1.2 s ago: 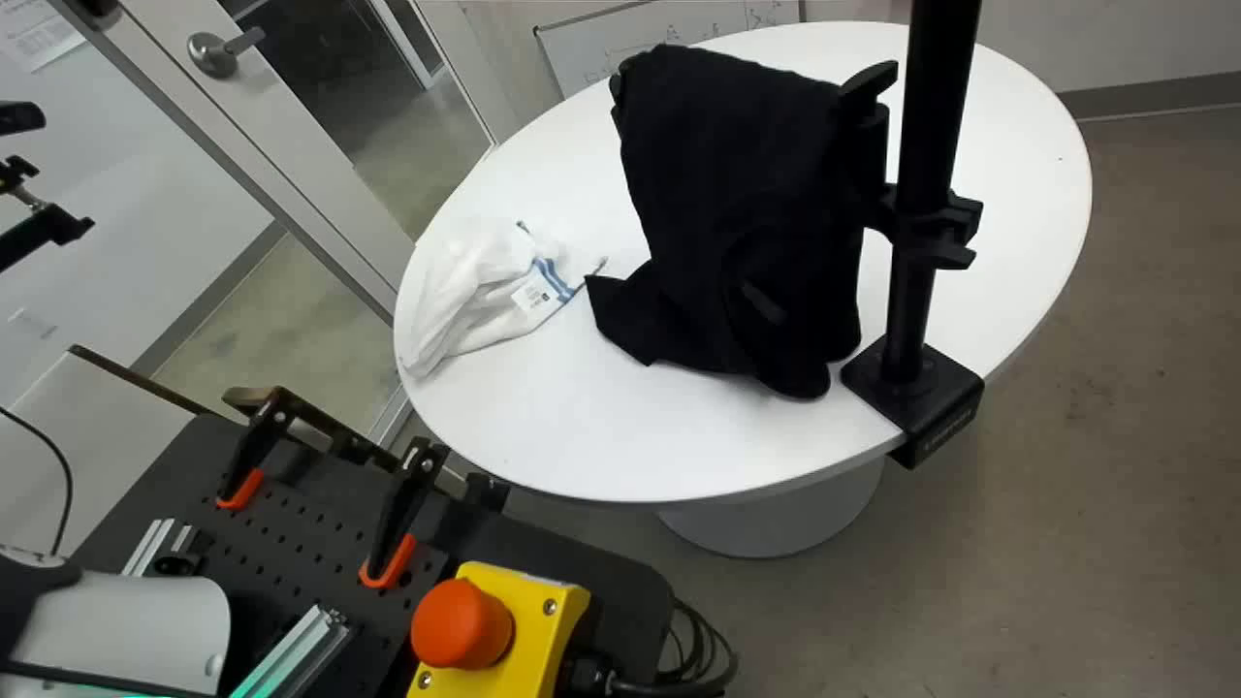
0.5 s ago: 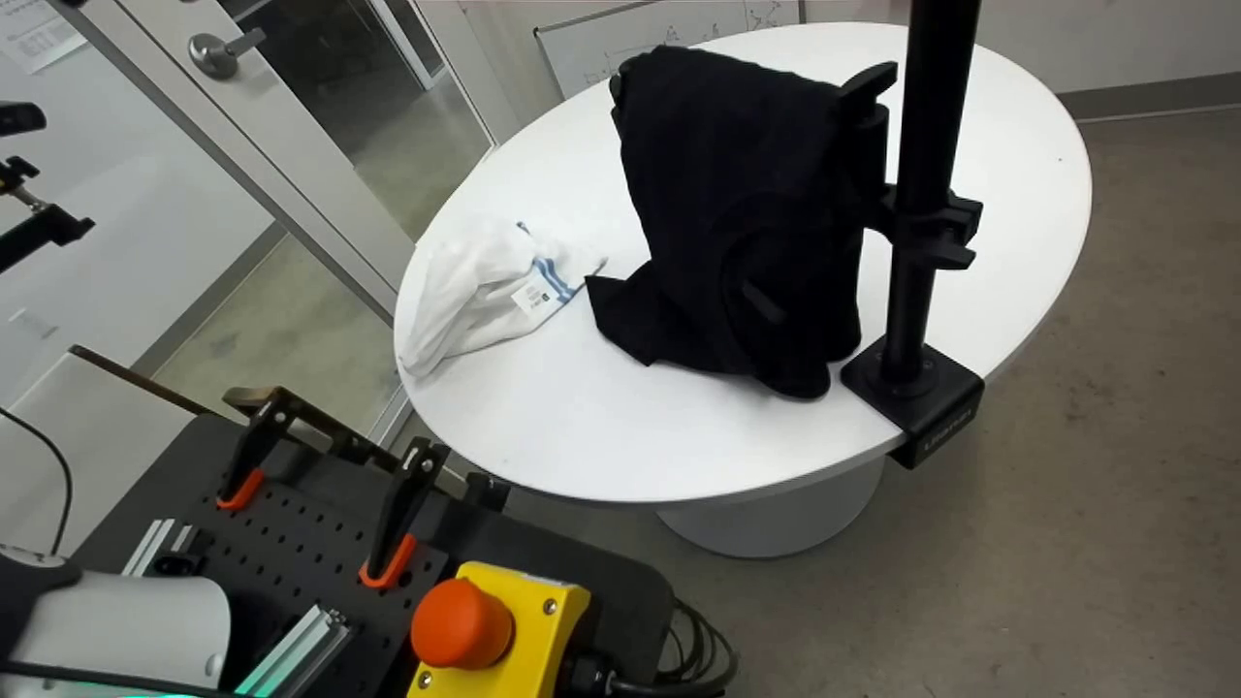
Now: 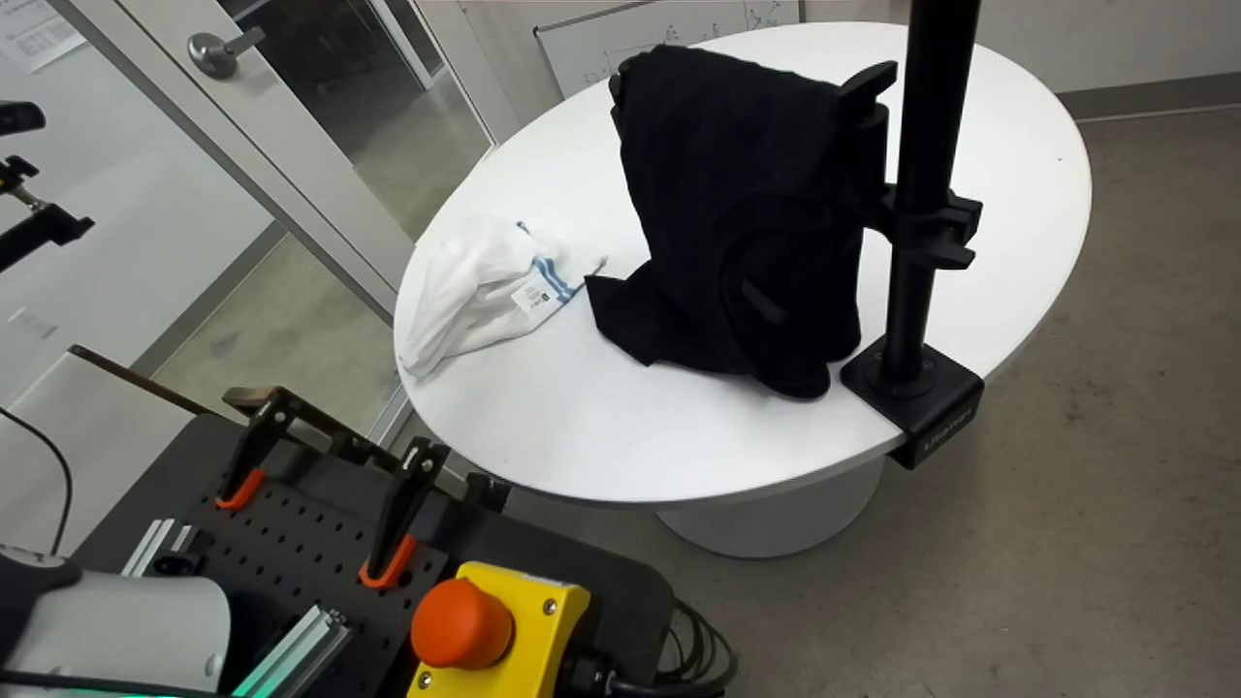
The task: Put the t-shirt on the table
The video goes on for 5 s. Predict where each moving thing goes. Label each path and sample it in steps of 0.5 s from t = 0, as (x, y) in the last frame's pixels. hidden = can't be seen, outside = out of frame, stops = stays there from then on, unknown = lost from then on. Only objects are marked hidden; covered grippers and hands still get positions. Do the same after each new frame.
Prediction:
black t-shirt: (737, 217) (737, 217) (737, 217) (737, 217) (737, 217) (737, 216) (708, 178) (618, 94) (438, 48) (310, 97) (326, 132)

